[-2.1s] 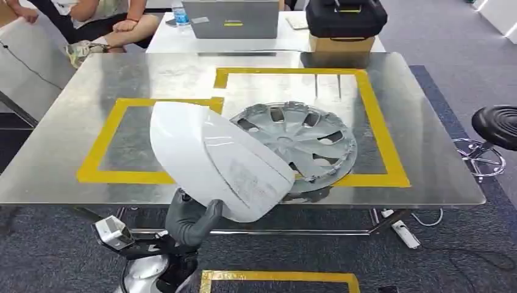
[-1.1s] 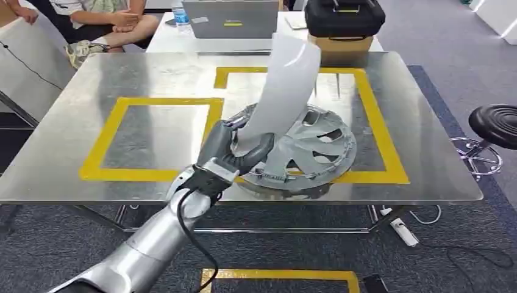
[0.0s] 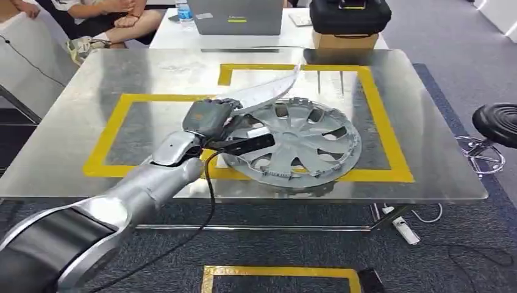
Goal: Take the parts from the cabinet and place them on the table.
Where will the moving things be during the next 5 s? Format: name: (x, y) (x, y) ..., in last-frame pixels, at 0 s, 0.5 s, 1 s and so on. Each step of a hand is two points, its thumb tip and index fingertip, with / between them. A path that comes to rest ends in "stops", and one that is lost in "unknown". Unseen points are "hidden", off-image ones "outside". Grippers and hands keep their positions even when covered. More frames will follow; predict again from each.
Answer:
white curved mirror cover: (251, 95) (158, 126) (133, 141) (138, 143) (138, 142) (138, 142) (131, 144) (135, 144) (128, 144) (138, 143) (136, 144)
left robot hand: (240, 118)/(239, 104) (158, 139)/(159, 124) (131, 150)/(131, 137) (145, 142)/(147, 122) (168, 126)/(172, 96) (179, 109)/(178, 71) (145, 88)/(108, 56) (145, 131)/(134, 86) (141, 173)/(168, 119) (121, 203)/(170, 139) (124, 226)/(186, 155)

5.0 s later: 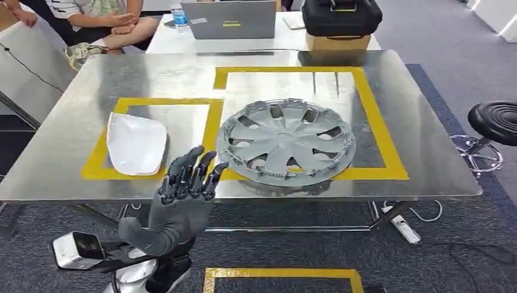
white curved mirror cover: (136, 144) (147, 135) (151, 121) (162, 103) (159, 88) (165, 80) (170, 71) (178, 65) (189, 62) (201, 60) (238, 59)
left robot hand: (124, 226)/(186, 155) (181, 238)/(198, 161) (210, 240)/(199, 163) (222, 238)/(203, 163) (225, 236)/(205, 163) (216, 232)/(204, 182) (208, 228)/(202, 201) (204, 226)/(201, 212) outside outside outside

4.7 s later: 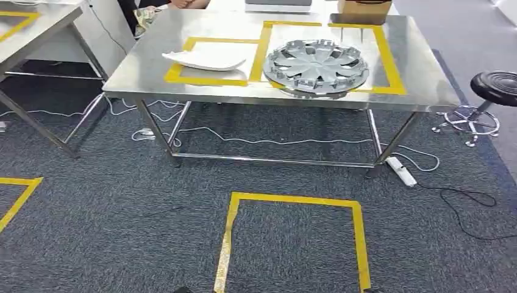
white curved mirror cover: (205, 59) (260, 59) (315, 58) (382, 67) (444, 78) (494, 87) hidden hidden hidden hidden hidden

